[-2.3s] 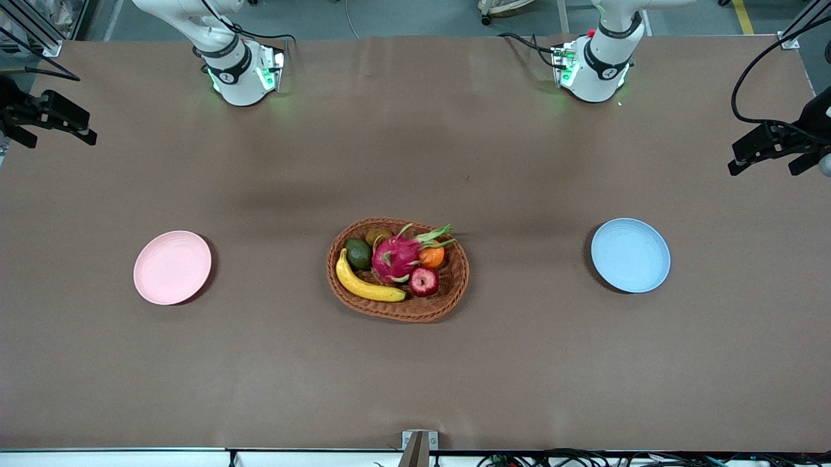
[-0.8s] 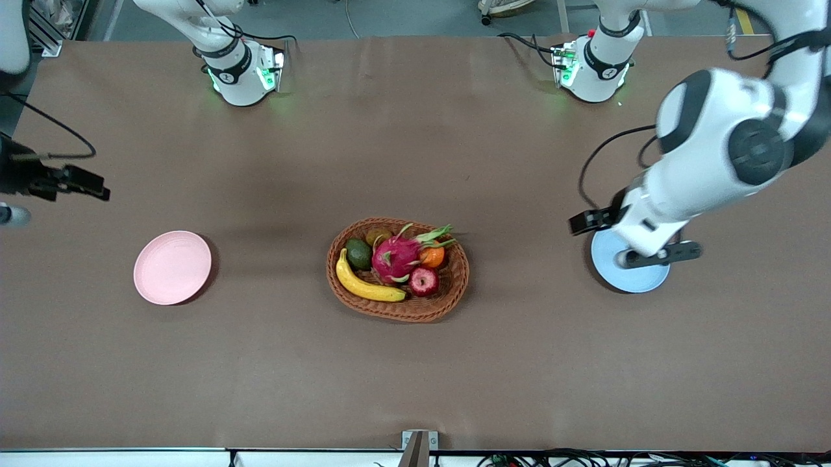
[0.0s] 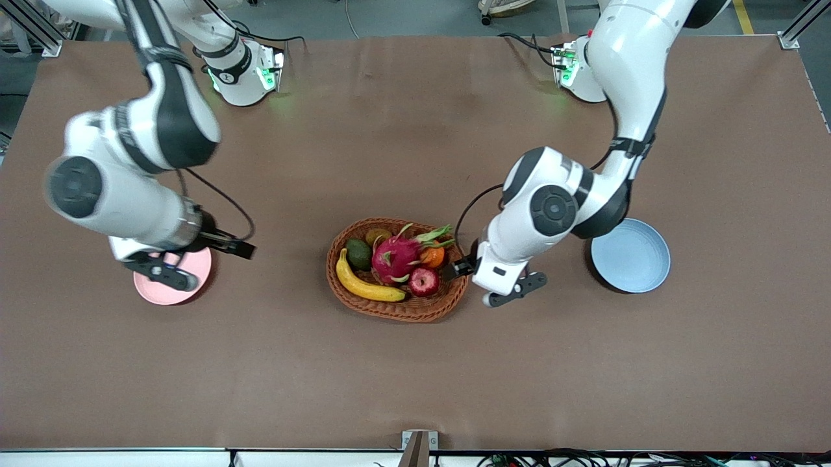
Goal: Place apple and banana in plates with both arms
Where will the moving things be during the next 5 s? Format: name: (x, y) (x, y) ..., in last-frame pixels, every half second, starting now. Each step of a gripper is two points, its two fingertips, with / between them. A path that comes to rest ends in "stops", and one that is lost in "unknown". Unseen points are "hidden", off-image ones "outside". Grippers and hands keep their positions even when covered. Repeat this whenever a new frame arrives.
yellow banana: (365, 285) (365, 285) (365, 285) (365, 285) (365, 286) (367, 287) (368, 289) (365, 288) (288, 293) (193, 291) (179, 277)
red apple: (423, 282) (423, 282) (423, 282) (423, 282) (441, 281) (504, 278) (567, 276) (626, 263) (642, 263) (636, 266) (630, 269)
robot's left gripper: (449, 277)/(483, 262) (419, 288)/(450, 273) (409, 289)/(439, 276) (408, 288)/(438, 275) (410, 289)/(434, 279) (420, 298)/(446, 286) (525, 302)/(551, 287) (612, 272)/(638, 260) (631, 272)/(656, 261) (624, 274)/(648, 264) (624, 275)/(655, 262)
robot's right gripper: (214, 237)/(251, 252) (297, 243)/(326, 264) (325, 244)/(350, 266) (334, 252)/(349, 265) (337, 252)/(352, 264) (344, 255)/(352, 261) (346, 257)/(350, 259) (341, 252)/(344, 255) (255, 257)/(259, 259) (150, 267)/(154, 268) (125, 253)/(129, 253)

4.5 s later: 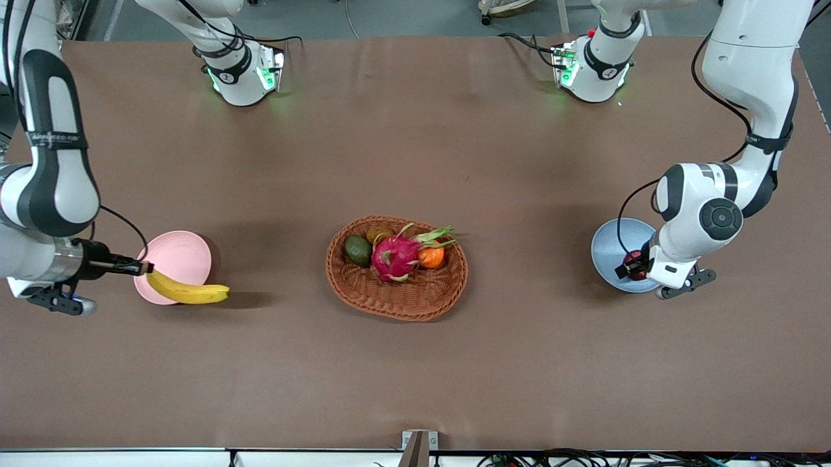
yellow banana: (186, 291) (178, 275) (173, 262) stops
robot's left gripper: (624, 274)/(648, 264) (625, 275)/(656, 261) (648, 257)/(684, 244) (680, 230)/(723, 219) (716, 207)/(767, 200) (741, 180)/(796, 176) stops
robot's right gripper: (145, 267)/(150, 268) (126, 251)/(130, 252) (137, 243)/(142, 244) (105, 247)/(131, 248) (85, 244)/(124, 246) (72, 226)/(121, 225) (66, 225)/(116, 224) (63, 218)/(113, 217) (50, 192)/(100, 193) (38, 166)/(91, 167) (31, 146)/(84, 147)

